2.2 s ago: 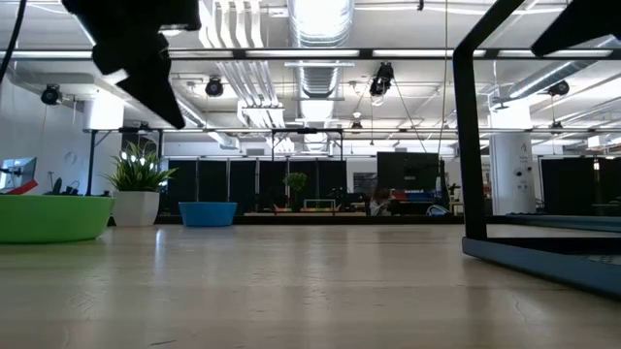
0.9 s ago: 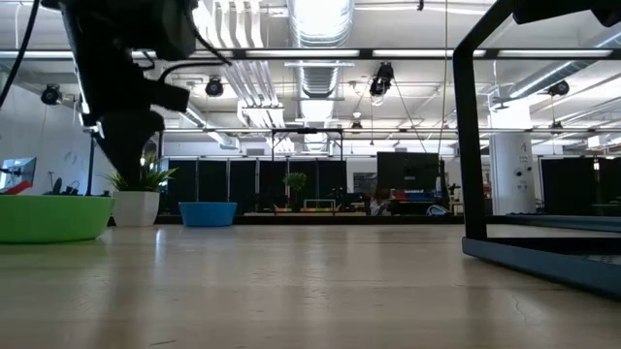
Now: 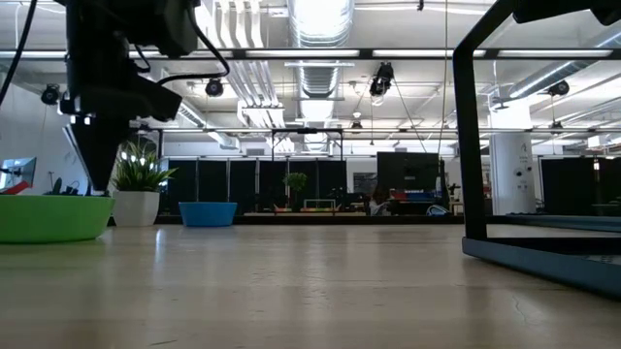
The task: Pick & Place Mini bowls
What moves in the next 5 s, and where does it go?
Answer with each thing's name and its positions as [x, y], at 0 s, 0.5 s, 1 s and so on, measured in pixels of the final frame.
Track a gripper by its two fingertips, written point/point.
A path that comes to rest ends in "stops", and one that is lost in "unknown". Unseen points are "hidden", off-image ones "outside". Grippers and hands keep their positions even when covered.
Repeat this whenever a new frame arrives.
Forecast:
green bowl: [47, 218] [47, 218] [49, 216] [52, 218] [93, 196] [162, 159] [227, 126] [277, 107] [328, 87] [356, 80] [361, 69]
robot's left gripper: [97, 178]/[99, 179] [93, 182]/[95, 182] [88, 185]/[89, 186] [83, 185]/[84, 186] [88, 202]/[89, 204] [113, 186]/[113, 186] [224, 114]/[224, 114] [287, 92]/[287, 92] [301, 105]/[301, 105] [326, 101]/[326, 101] [332, 89]/[332, 89]
robot's right gripper: [514, 19]/[514, 20] [514, 19]/[514, 20] [514, 19]/[514, 20] [514, 19]/[514, 19] [514, 19]/[514, 19] [513, 19]/[513, 19] [481, 28]/[482, 30] [430, 17]/[439, 19] [411, 33]/[421, 34] [391, 38]/[399, 40] [383, 45]/[392, 46]

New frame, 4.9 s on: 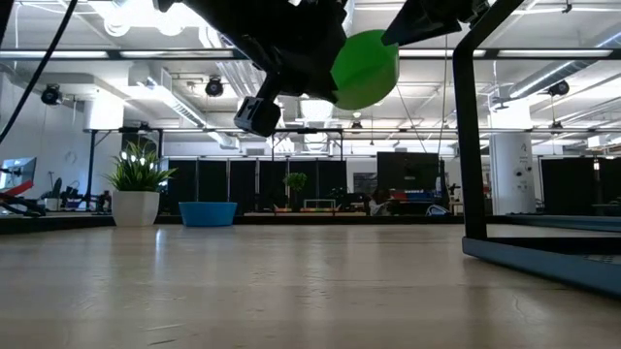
green bowl: [361, 69] [362, 68] [364, 66] [366, 65] [382, 50] [407, 16] hidden hidden hidden hidden hidden
robot's left gripper: [332, 90]/[332, 90] [331, 83]/[331, 83] [332, 83]/[332, 83] [333, 78]/[330, 85] [331, 64]/[327, 75] [308, 22]/[308, 31] outside outside outside outside outside
robot's right gripper: [384, 43]/[393, 44] [384, 45]/[391, 46] [388, 46]/[388, 46] [388, 46]/[388, 46] [404, 37]/[404, 37] [425, 2]/[425, 2] outside outside outside outside outside

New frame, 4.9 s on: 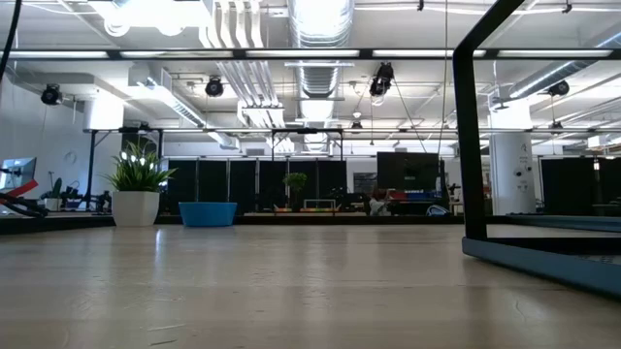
robot's left gripper: outside outside outside outside outside outside outside outside outside [214, 37]/[212, 36] [84, 63]/[79, 56]

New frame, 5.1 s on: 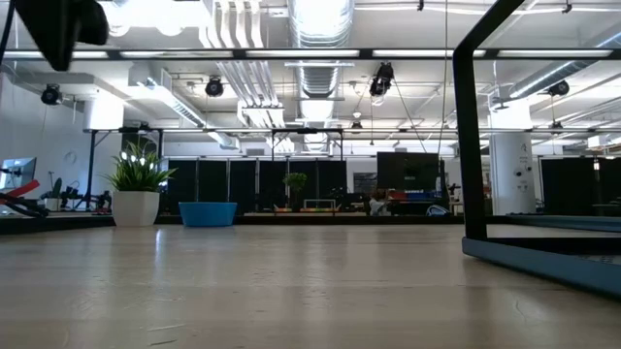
orange bowl: hidden hidden hidden hidden hidden hidden hidden [103, 98] [249, 74] [272, 56] [284, 50]
robot's left gripper: [59, 54]/[53, 45] outside outside outside outside outside outside [147, 59]/[147, 59] [234, 35]/[234, 35] [246, 25]/[246, 25] [258, 21]/[258, 21]

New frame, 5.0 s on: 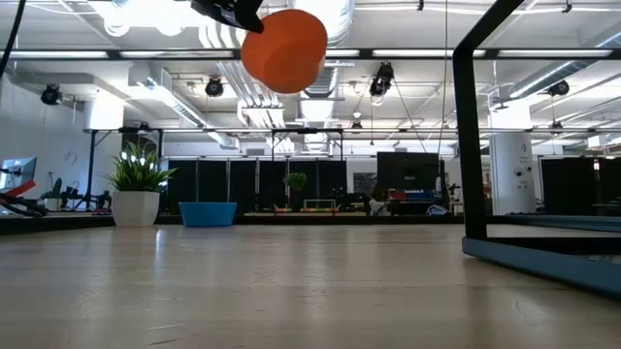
orange bowl: [284, 50] [310, 43] [326, 33] [330, 32] [335, 30] [345, 29] hidden hidden hidden hidden hidden
robot's left gripper: [258, 21]/[258, 21] [282, 15]/[282, 15] [297, 4]/[297, 4] outside outside outside outside outside outside outside outside
robot's right gripper: outside [357, 7]/[366, 5] [351, 13]/[361, 12] [356, 18]/[357, 17] [356, 18]/[356, 18] [361, 22]/[361, 22] outside outside outside outside outside

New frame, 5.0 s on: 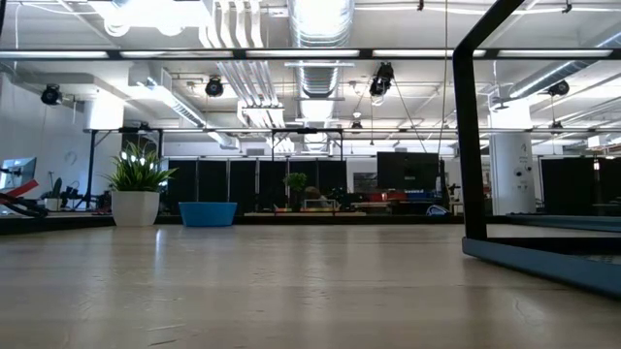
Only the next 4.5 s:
robot's left gripper: outside outside outside outside outside outside [236, 73]/[239, 72] [221, 127]/[225, 127] [215, 166]/[219, 167] [224, 187]/[228, 189]

